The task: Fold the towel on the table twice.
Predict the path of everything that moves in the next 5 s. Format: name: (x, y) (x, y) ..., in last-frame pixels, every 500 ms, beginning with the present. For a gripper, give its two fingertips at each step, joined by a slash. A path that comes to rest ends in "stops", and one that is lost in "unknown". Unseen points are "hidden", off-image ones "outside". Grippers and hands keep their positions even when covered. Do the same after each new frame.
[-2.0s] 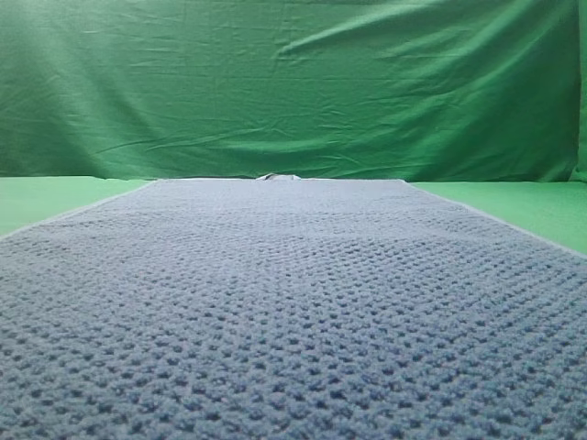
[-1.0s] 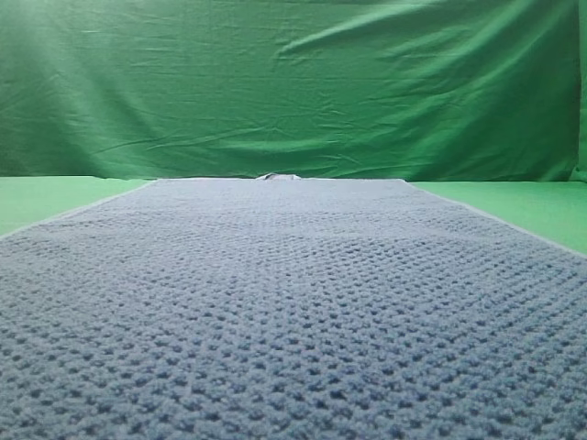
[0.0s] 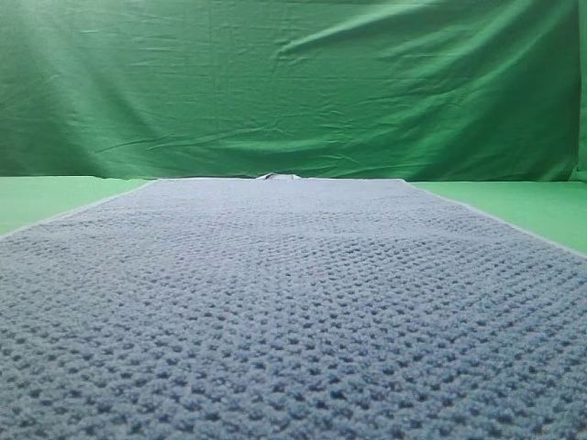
blue knitted towel: (292, 308) (292, 308) (292, 308) (292, 308) (292, 308) (292, 308) (292, 308) (292, 308) (292, 308) (291, 305) (279, 238)
left gripper: outside outside outside outside (25, 99)/(40, 94) (46, 154)/(63, 150) (21, 196)/(89, 191) (9, 219)/(104, 214) (20, 221)/(105, 218) (31, 224)/(106, 223) outside
right gripper: outside outside outside outside (494, 109)/(509, 110) (476, 176)/(497, 175) (442, 200)/(505, 197) (422, 211)/(506, 206) (422, 214)/(495, 210) (422, 217)/(485, 214) outside

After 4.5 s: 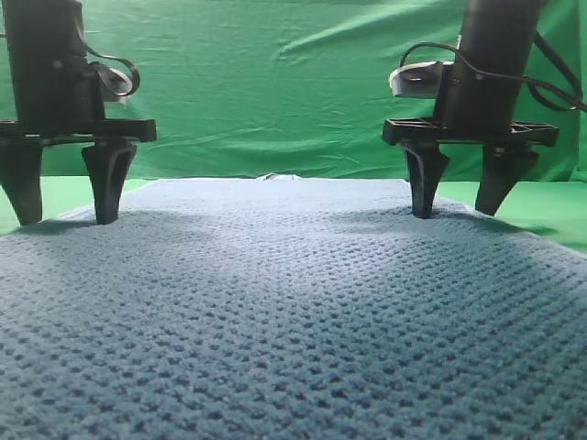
blue knitted towel: (292, 308) (280, 240) (268, 173) (256, 105) (256, 99) (247, 97) (248, 101) (285, 106) (290, 115) (295, 169) (294, 184)
left gripper: (31, 224)/(106, 223) outside outside outside outside outside outside outside outside outside (64, 107)/(80, 102)
right gripper: (422, 217)/(485, 214) outside outside outside outside outside outside outside outside (516, 73)/(534, 75) (475, 105)/(490, 105)

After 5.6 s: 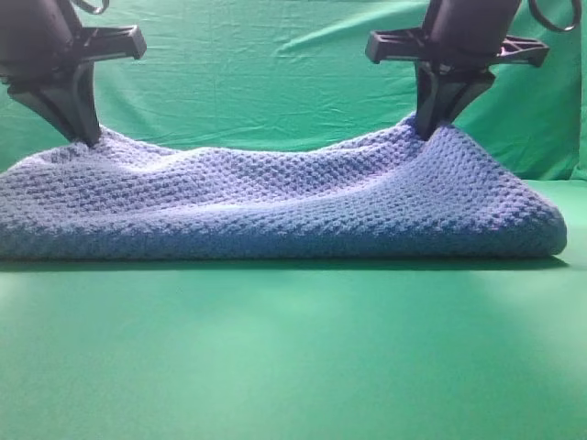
blue knitted towel: (280, 201) (282, 210) (276, 213) stops
left gripper: (81, 148)/(94, 144) (87, 166)/(100, 162) (44, 156)/(108, 156) outside outside outside outside outside outside outside outside
right gripper: (423, 139)/(434, 137) (419, 161)/(429, 157) (393, 153)/(459, 148) outside outside outside outside outside outside outside outside

